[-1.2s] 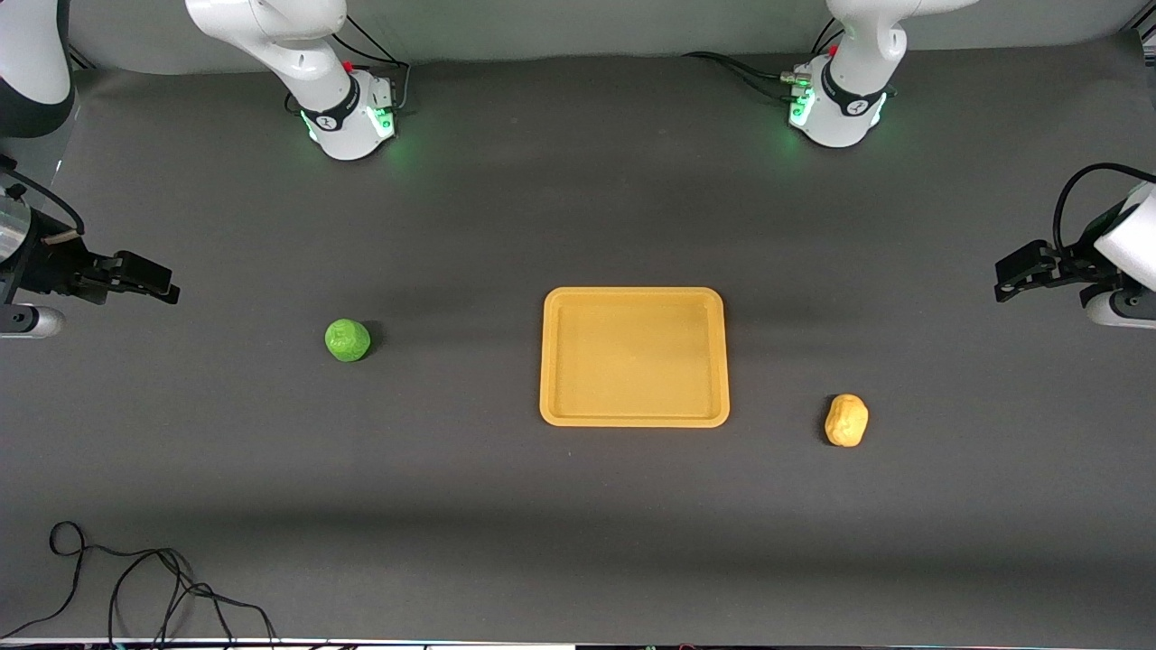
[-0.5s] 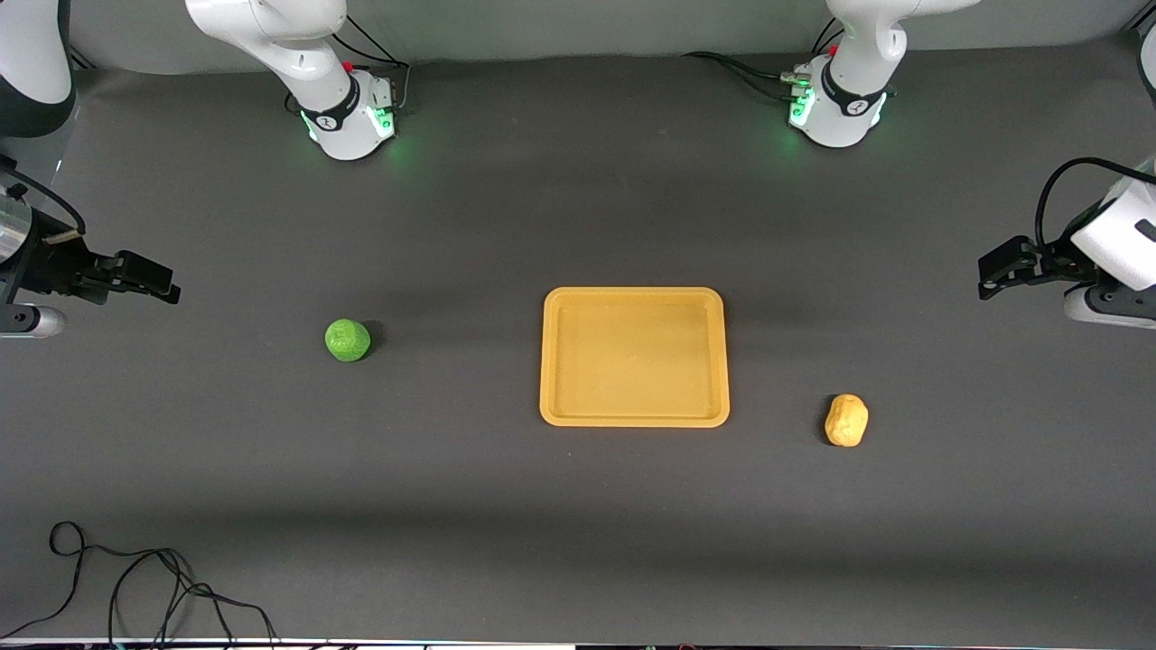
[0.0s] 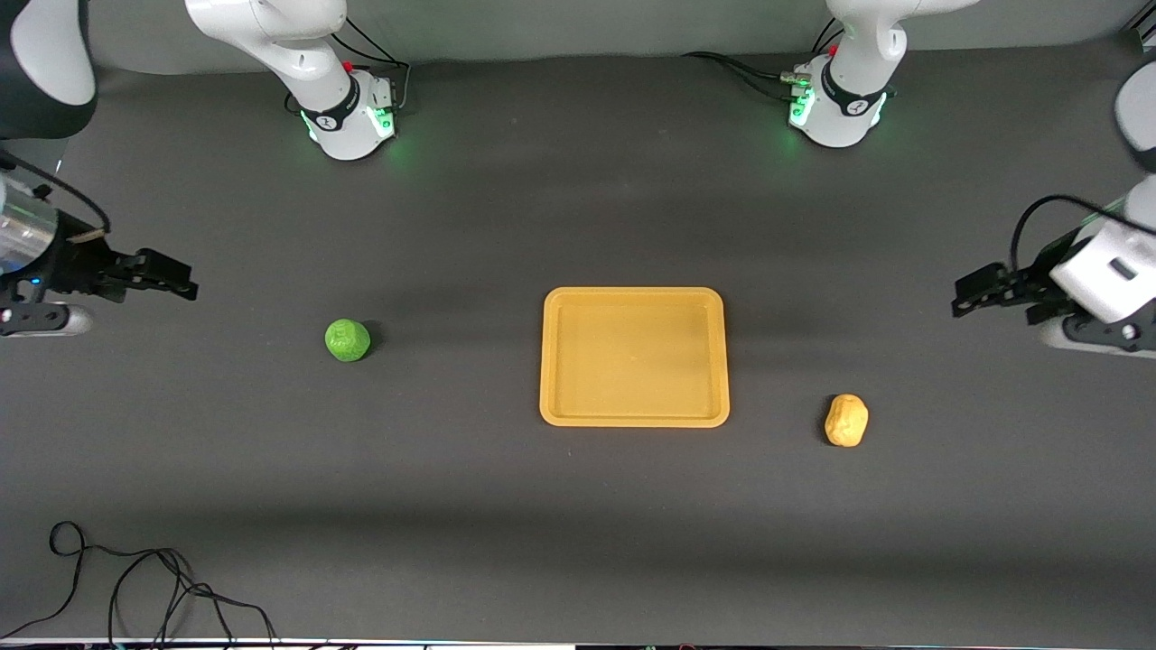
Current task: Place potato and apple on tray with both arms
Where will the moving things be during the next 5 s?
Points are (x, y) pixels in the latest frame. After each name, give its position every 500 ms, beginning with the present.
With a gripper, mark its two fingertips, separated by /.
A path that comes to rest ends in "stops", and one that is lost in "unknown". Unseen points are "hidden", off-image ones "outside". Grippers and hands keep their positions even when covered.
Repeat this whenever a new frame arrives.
green apple: (347, 339) (347, 339) (347, 339) (347, 339) (347, 339) (347, 339) (315, 336) (282, 333) (249, 329) (358, 328) (483, 327)
yellow potato: (845, 421) (845, 421) (845, 421) (844, 424) (841, 430) (750, 425) hidden hidden hidden hidden (695, 358)
robot's left gripper: (957, 311)/(1025, 319) (859, 366)/(914, 376) (832, 388)/(882, 406) (824, 406)/(870, 424) (826, 419)/(855, 429) (733, 413)/(763, 417) (677, 355)/(706, 355) (680, 354)/(719, 353) (681, 354)/(727, 351) (732, 360)/(788, 353) (888, 357)/(956, 361)
robot's right gripper: (127, 295)/(193, 293) (187, 257)/(251, 249) (220, 267)/(279, 258) (264, 305)/(316, 298) (306, 341)/(352, 336) (321, 343)/(363, 339) (319, 357)/(350, 353) (242, 336)/(281, 332) (219, 333)/(263, 326) (279, 337)/(324, 331) (440, 331)/(484, 333)

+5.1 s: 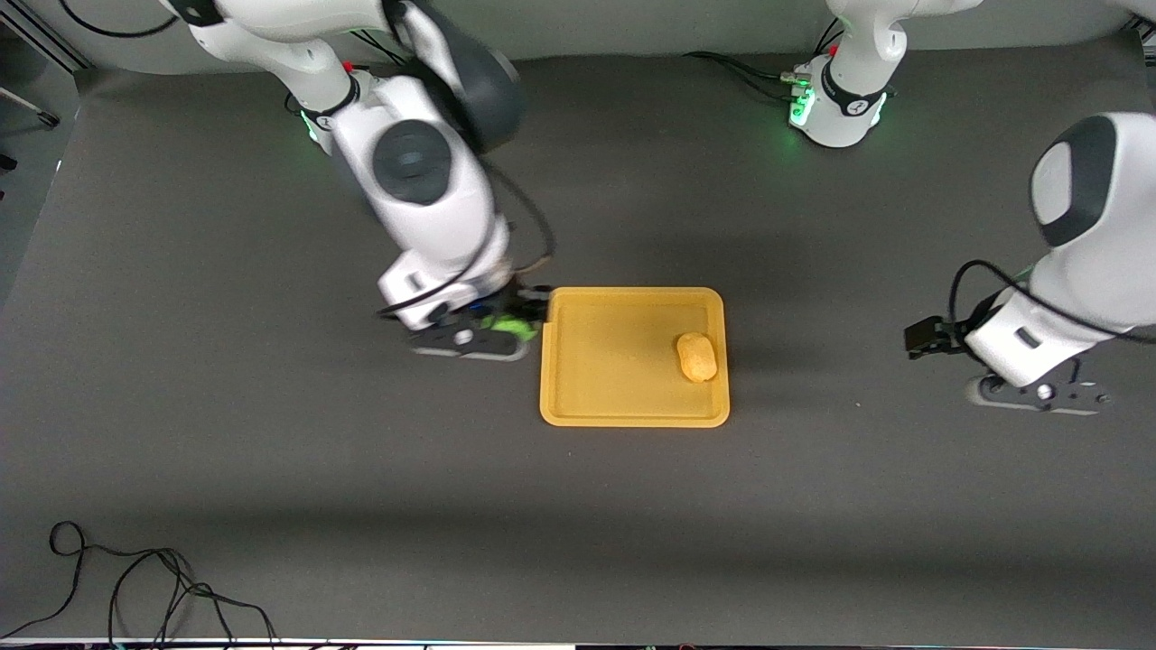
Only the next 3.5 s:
green apple: (511, 327) hidden hidden hidden (623, 365) stops
robot's left gripper: (915, 352)/(985, 358) (965, 288)/(1038, 295) (986, 270)/(1062, 281) (978, 269)/(1052, 281) (990, 277)/(1068, 290) (987, 278)/(1065, 292) (987, 278)/(1066, 292) (978, 278)/(1055, 292)
robot's right gripper: (488, 320)/(530, 324) (601, 310)/(639, 315) (602, 365)/(635, 369) (604, 366)/(638, 370) (588, 349)/(641, 357) (460, 317)/(525, 325) (238, 311)/(305, 311) (136, 299)/(201, 297)

